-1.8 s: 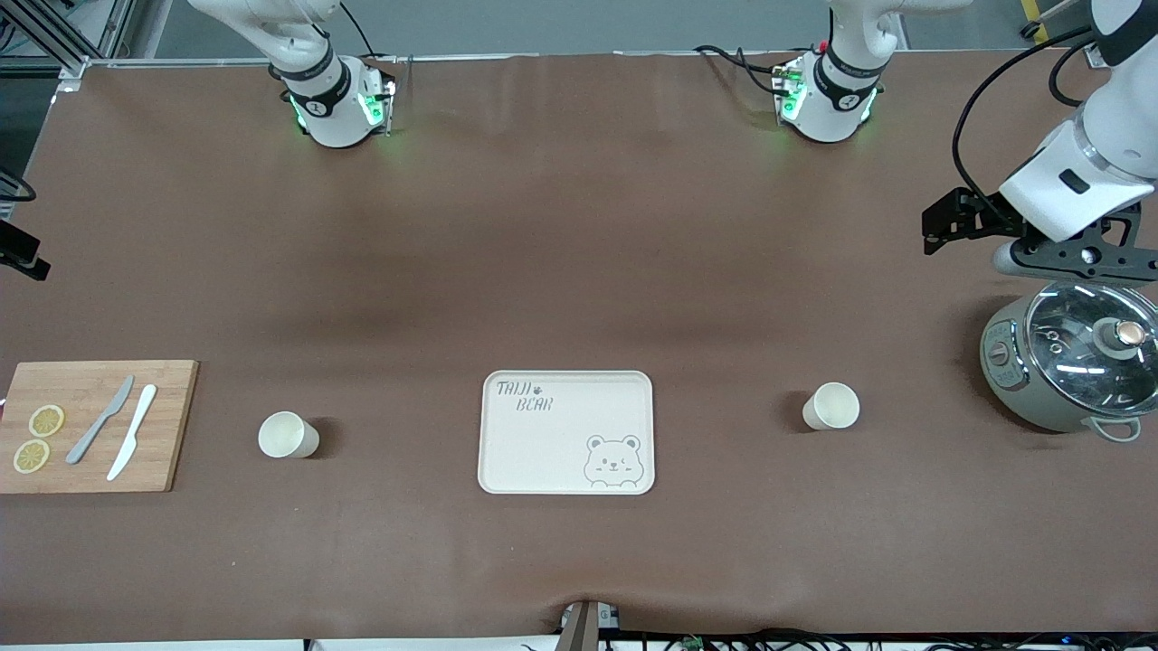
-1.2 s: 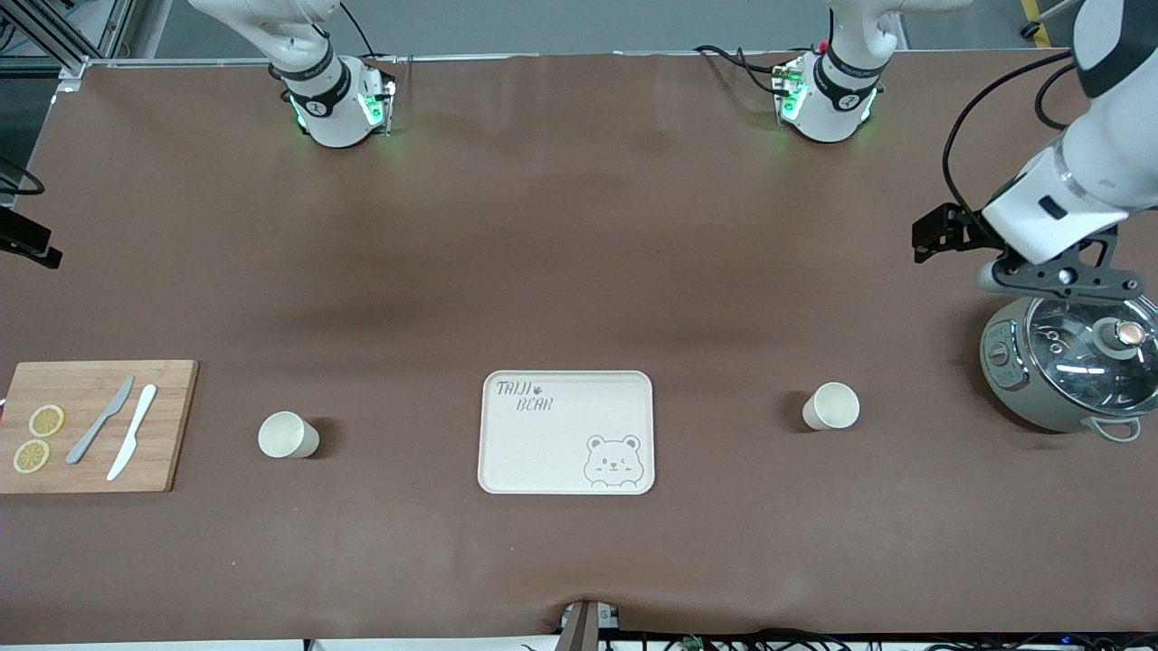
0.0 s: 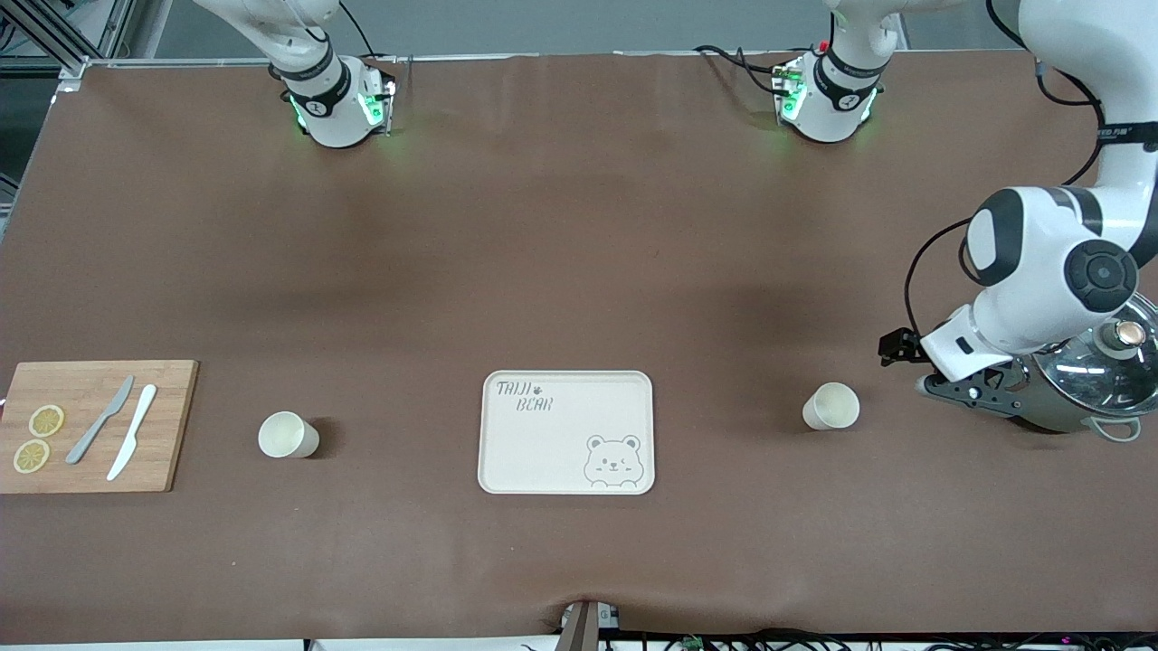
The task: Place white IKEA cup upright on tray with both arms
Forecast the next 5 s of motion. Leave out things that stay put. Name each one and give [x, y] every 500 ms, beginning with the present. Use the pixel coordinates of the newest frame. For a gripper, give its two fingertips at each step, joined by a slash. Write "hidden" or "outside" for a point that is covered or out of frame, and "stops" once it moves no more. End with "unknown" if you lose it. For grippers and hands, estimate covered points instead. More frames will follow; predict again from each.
white cup: [831, 407] [831, 407] [831, 407] [831, 407] [829, 407] [803, 417] [752, 417] [673, 409] [623, 411] [608, 416] [606, 420]
robot's left gripper: [885, 362]/[940, 377] [860, 390]/[913, 406] [844, 411]/[896, 427] [837, 417]/[887, 433] [830, 422]/[861, 430] [835, 430]/[837, 431] [766, 422]/[768, 422] [682, 412]/[684, 412] [632, 405]/[634, 405] [622, 418]/[623, 417] [621, 420]/[623, 419]
robot's right gripper: outside outside outside outside outside/[22, 268] outside/[32, 311] [83, 357]/[141, 377] [148, 420]/[201, 439] [192, 443]/[242, 456] [205, 441]/[255, 449] [222, 443]/[270, 449]

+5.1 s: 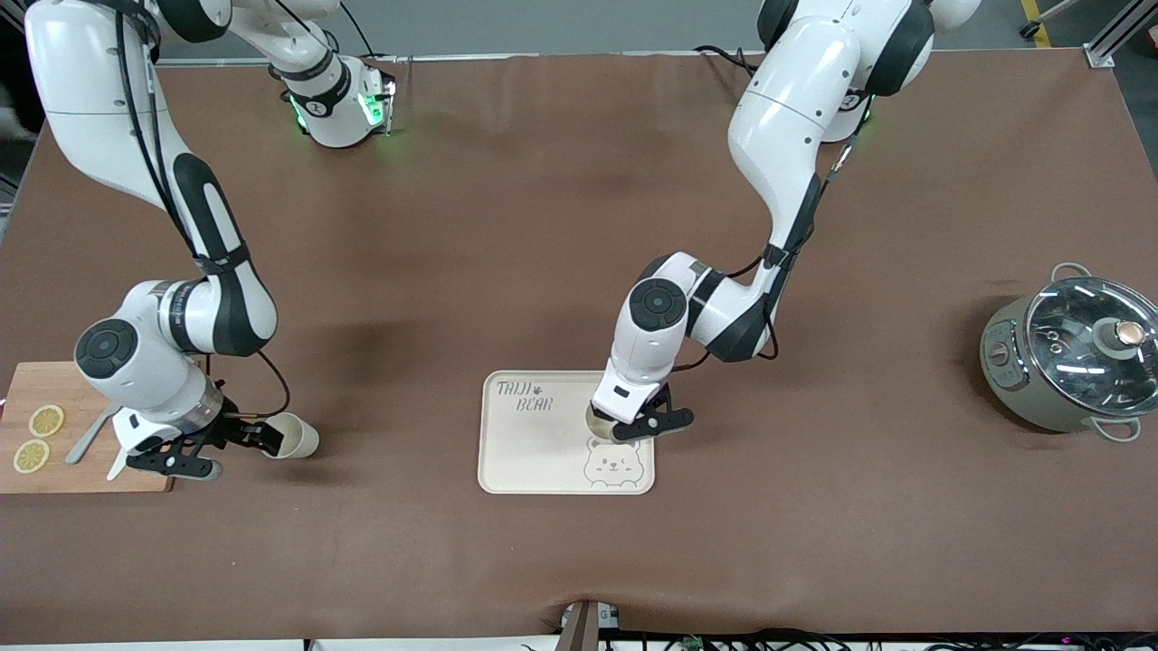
white cup: [288, 436] [288, 436] [286, 448] [287, 449] [289, 445] [287, 453] [344, 467] [431, 463] [484, 449] [506, 444] [514, 443]
robot's left gripper: [620, 421]/[622, 420] [611, 424]/[639, 417] [687, 413]/[745, 399] [829, 442]/[891, 434] [930, 432]/[998, 432] [952, 368]/[1019, 371] [947, 311]/[1017, 323] [912, 297]/[984, 308] [901, 292]/[976, 307] stops
robot's right gripper: [225, 444]/[273, 451] [234, 446]/[282, 452] [245, 448]/[277, 452] [258, 444]/[266, 445] [268, 445]/[270, 446] [252, 446]/[253, 447] [323, 457]/[324, 458] [417, 452]/[418, 453] [470, 441]/[471, 442] [496, 436]/[497, 436] [497, 436]/[501, 438]

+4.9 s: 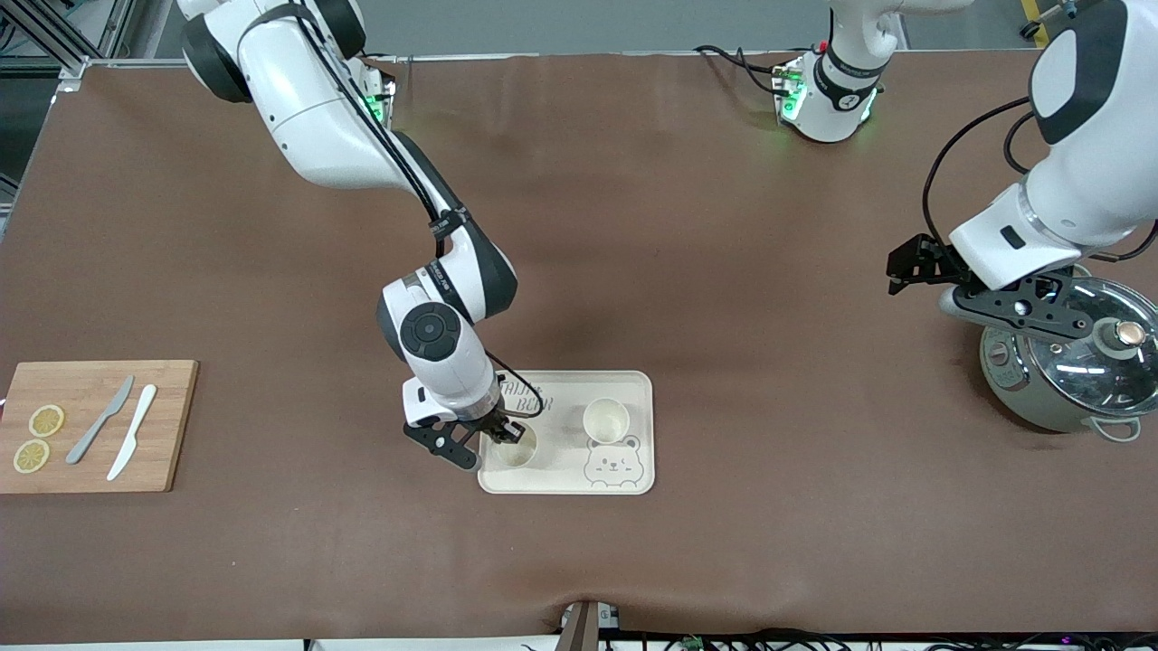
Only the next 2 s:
robot's right gripper: [499, 436]/[500, 437] [471, 435]/[502, 452] [361, 361]/[415, 389] [162, 271]/[229, 288] [132, 254]/[197, 263]

